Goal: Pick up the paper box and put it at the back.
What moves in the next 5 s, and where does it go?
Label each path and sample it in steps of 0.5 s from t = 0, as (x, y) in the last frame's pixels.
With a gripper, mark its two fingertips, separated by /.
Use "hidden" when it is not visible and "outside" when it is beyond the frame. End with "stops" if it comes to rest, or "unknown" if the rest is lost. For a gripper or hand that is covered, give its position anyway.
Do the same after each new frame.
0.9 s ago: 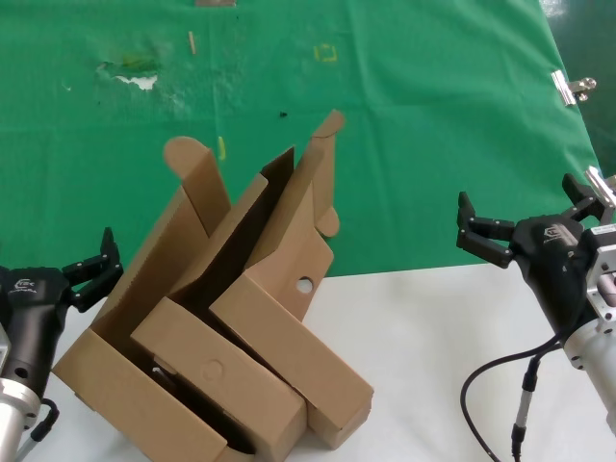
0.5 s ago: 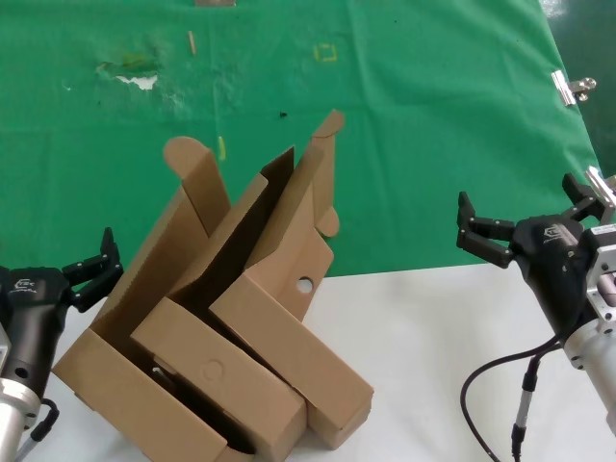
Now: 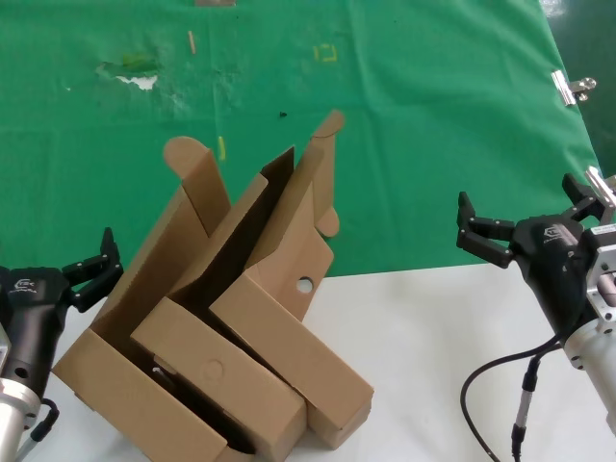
brown cardboard box with open lid: (295, 310) (295, 310) (295, 310) (295, 310) (295, 310) (295, 310) (295, 310) (292, 311) (344, 287) (410, 256) (494, 190)
left gripper: (0, 231)/(108, 228) (0, 231)/(108, 228) (0, 231)/(108, 228) (0, 231)/(108, 228) (0, 229)/(106, 226) (12, 220)/(97, 218) (34, 215)/(79, 213) (50, 213)/(64, 213) stops
right gripper: (462, 193)/(567, 174) (462, 193)/(567, 174) (462, 193)/(567, 174) (465, 193)/(572, 167) (478, 216)/(582, 164) (468, 368)/(522, 265) (413, 450)/(432, 351) (354, 460)/(363, 394) (351, 421)/(358, 380) (361, 369)/(367, 353) (424, 279)/(430, 273)

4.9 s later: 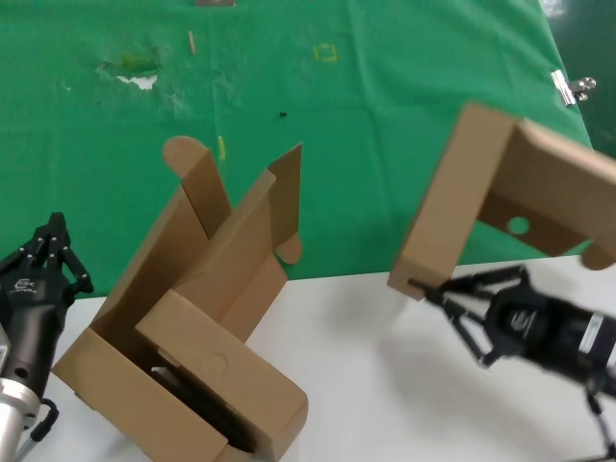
brown cardboard box with open lid: (489, 198) (512, 159) (504, 142) (444, 153) (437, 154) (431, 155) stops
left gripper: (53, 213)/(61, 213) (53, 213)/(61, 213) (53, 213)/(61, 213) (53, 213)/(61, 213) (53, 213)/(61, 213) (53, 213)/(61, 213) (53, 213)/(61, 213) (51, 213)/(62, 213) (41, 213)/(71, 213) (36, 213)/(76, 213) (41, 213)/(71, 212)
right gripper: (408, 281)/(414, 275) (490, 269)/(494, 262) (497, 262)/(500, 255) (447, 251)/(448, 244) (453, 245)/(453, 222) (468, 227)/(468, 184) outside outside outside (522, 131)/(614, 78) (501, 148)/(608, 101)

